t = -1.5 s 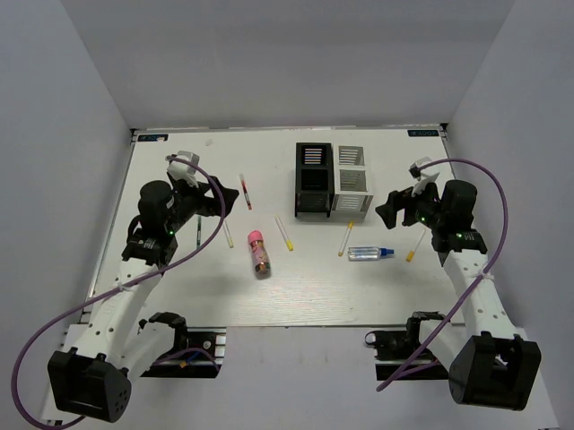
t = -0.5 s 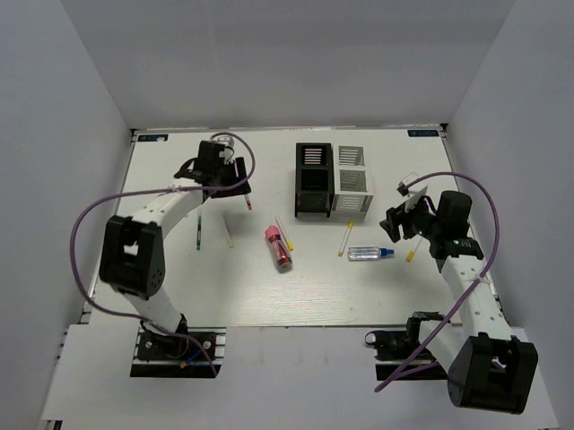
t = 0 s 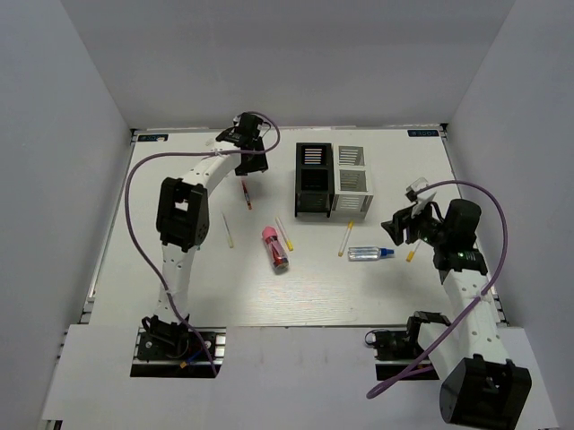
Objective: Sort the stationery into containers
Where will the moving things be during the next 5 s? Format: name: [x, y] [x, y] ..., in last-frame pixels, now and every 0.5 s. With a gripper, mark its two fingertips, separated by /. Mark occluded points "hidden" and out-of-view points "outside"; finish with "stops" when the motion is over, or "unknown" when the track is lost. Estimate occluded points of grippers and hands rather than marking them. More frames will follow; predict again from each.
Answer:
red pen: [246, 192] [246, 192] [246, 192] [248, 188] [265, 148] [307, 135] [313, 136] [316, 138] hidden [321, 155] [321, 155]
pink-capped tube: [275, 248] [272, 249] [269, 250] [270, 250] [276, 248] [275, 248] [266, 251] [262, 252] [267, 250] [272, 249] [272, 249]
robot's left gripper: [246, 174]/[261, 171] [236, 181]/[250, 178] [240, 188]/[250, 186] [245, 187]/[247, 187] [263, 131]/[265, 131] [310, 127]/[312, 127] [315, 126]/[316, 127] [306, 131]/[325, 135] [272, 128]/[301, 134] [203, 212]/[235, 213] [189, 225]/[214, 222]
robot's right gripper: [382, 222]/[397, 212] [381, 225]/[396, 214] [383, 224]/[397, 213] [382, 224]/[397, 213] [381, 226]/[395, 215] [380, 227]/[394, 216] [380, 227]/[393, 217] [376, 232]/[395, 215] [379, 233]/[384, 228] [372, 235]/[381, 223] [359, 225]/[359, 225]

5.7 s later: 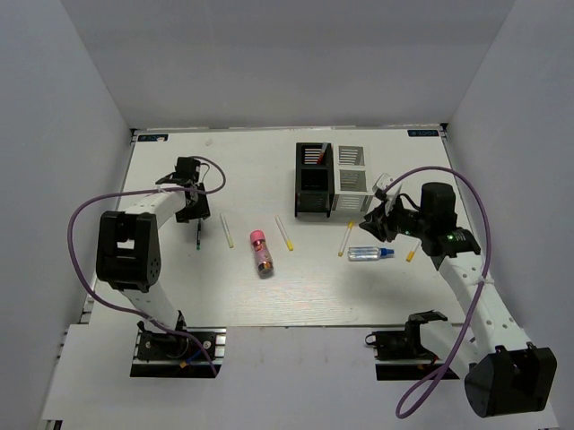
green pen: [199, 230] [200, 230] [211, 205] [254, 168] [293, 145] [314, 132] [316, 143] [318, 154] stops
clear bottle with blue cap: [370, 254] [370, 254] [370, 254] [370, 254] [370, 254] [370, 254] [370, 254] [370, 254] [371, 255] [372, 256] [368, 228]
robot's left gripper: [188, 221]/[203, 218] [196, 225]/[205, 224] [203, 221]/[204, 220] [257, 149]/[258, 149] [306, 134]/[307, 134] [314, 124]/[315, 124] [306, 129]/[323, 134] [277, 122]/[307, 130] [216, 214]/[246, 219] [202, 219]/[234, 220] [204, 220]/[236, 222]
robot's right gripper: [359, 224]/[364, 217] [359, 223]/[363, 217] [360, 226]/[365, 219] [363, 225]/[363, 225] [367, 223]/[367, 223] [371, 224]/[372, 222] [367, 230]/[377, 218] [371, 241]/[379, 227] [367, 264]/[367, 241] [357, 258]/[356, 245] [354, 247]/[353, 237]

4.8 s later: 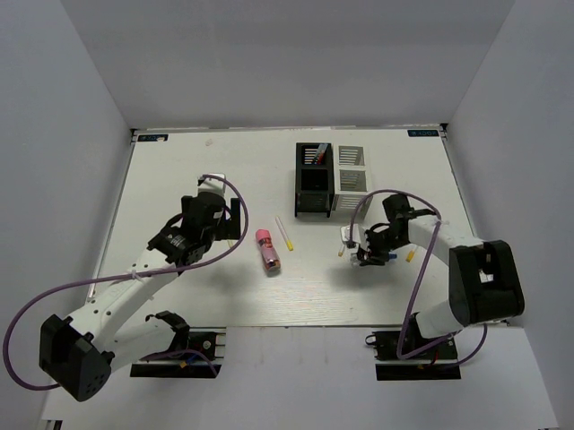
pink-capped tube: [268, 250] [271, 249] [268, 250] [265, 251] [265, 251] [267, 251] [268, 250] [269, 249] [269, 250] [265, 249] [299, 189]
clear bottle with blue cap: [373, 257] [362, 190] [351, 137] [350, 136] [348, 145] [347, 157] stops
robot's left gripper: [203, 220]/[235, 222] [207, 221]/[238, 224] [209, 221]/[240, 225] [211, 222]/[241, 226] [214, 223]/[244, 228] [231, 234]/[259, 238] [248, 234]/[276, 233] [257, 241]/[276, 238] [258, 245]/[275, 243] [258, 243]/[273, 242] [298, 167]/[312, 172]
robot's right gripper: [359, 263]/[357, 254] [347, 192]/[349, 180] [336, 139]/[339, 129] [341, 132]/[343, 124] [337, 138]/[339, 131] [338, 153]/[340, 142] [373, 147]/[378, 140] [370, 208]/[376, 201] [368, 224]/[375, 213] [374, 221]/[375, 220] [374, 226]/[374, 226]

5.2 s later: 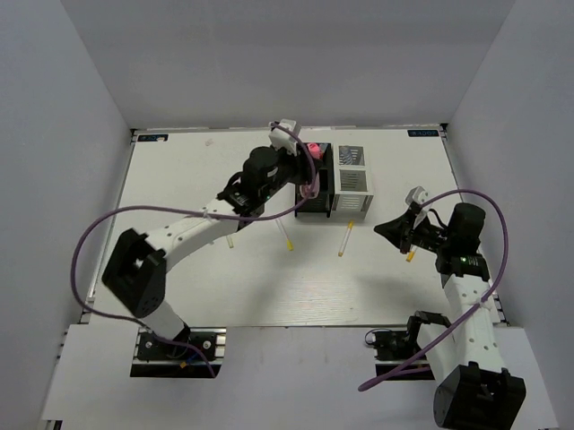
pink-capped tube: [310, 170] [313, 177] [315, 183] stops
robot's left gripper: [307, 157]/[321, 161] [307, 146]/[321, 149] [303, 143]/[328, 150] [247, 155]/[279, 162] [221, 217]/[252, 218] [215, 217]/[246, 215] [214, 217]/[245, 215] [213, 217]/[244, 215] [217, 222]/[249, 220] [217, 227]/[248, 226] [211, 225]/[242, 219]
robot's right gripper: [374, 227]/[374, 227] [377, 228]/[378, 227] [374, 233]/[389, 216] [393, 223]/[404, 217] [409, 229]/[426, 226] [411, 236]/[433, 237] [413, 233]/[435, 237] [423, 227]/[425, 227] [404, 226]/[404, 226] [401, 225]/[422, 221] [402, 237]/[425, 240]

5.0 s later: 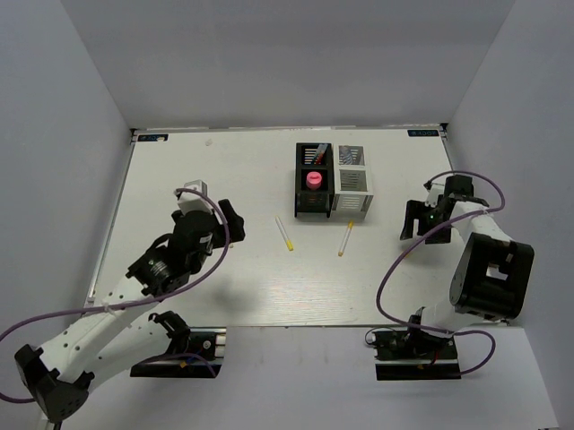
white marker with orange cap: [416, 245] [416, 245] [416, 245] [414, 246] [408, 247] [394, 223] [371, 178] [353, 173] [351, 182] stops
robot's left gripper: [211, 225]/[241, 219] [206, 223]/[235, 215] [204, 223]/[233, 215] [202, 223]/[231, 214] [201, 223]/[231, 215] [215, 234]/[245, 232] [213, 234]/[243, 232] [212, 235]/[241, 232] [215, 231]/[232, 229] [219, 228]/[231, 226] [227, 224]/[230, 223]
robot's right gripper: [402, 238]/[425, 241] [406, 235]/[428, 241] [413, 230]/[418, 231] [405, 236]/[416, 236] [410, 241]/[410, 241] [391, 192]/[392, 192] [364, 166]/[364, 166] [342, 169]/[342, 167] [346, 180]/[355, 158] [361, 198]/[369, 187] [362, 221]/[375, 207]

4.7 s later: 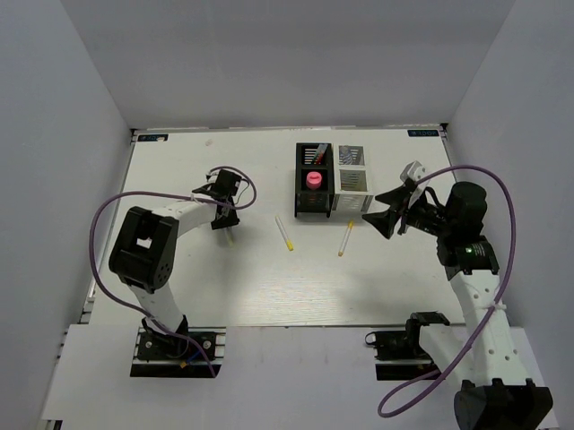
white marker with pale yellow cap: [227, 230] [234, 231] [290, 203] [340, 185] [353, 166] [354, 185] [354, 187] [354, 187] [354, 187] hidden [354, 187]
robot's left gripper: [222, 226]/[230, 224] [234, 224]/[237, 224] [289, 197]/[291, 198] [348, 169]/[350, 170] [353, 155]/[355, 156] [347, 154]/[367, 161] [286, 162]/[315, 175] [235, 221]/[263, 234] [232, 225]/[261, 237] stops
robot's right gripper: [362, 214]/[375, 197] [367, 222]/[382, 209] [381, 214]/[401, 203] [391, 212]/[413, 202] [396, 215]/[417, 205] [394, 226]/[409, 216] [367, 245]/[376, 231] [349, 264]/[346, 245] [351, 246]/[344, 230] [349, 243]/[339, 233] [348, 245]/[342, 240]

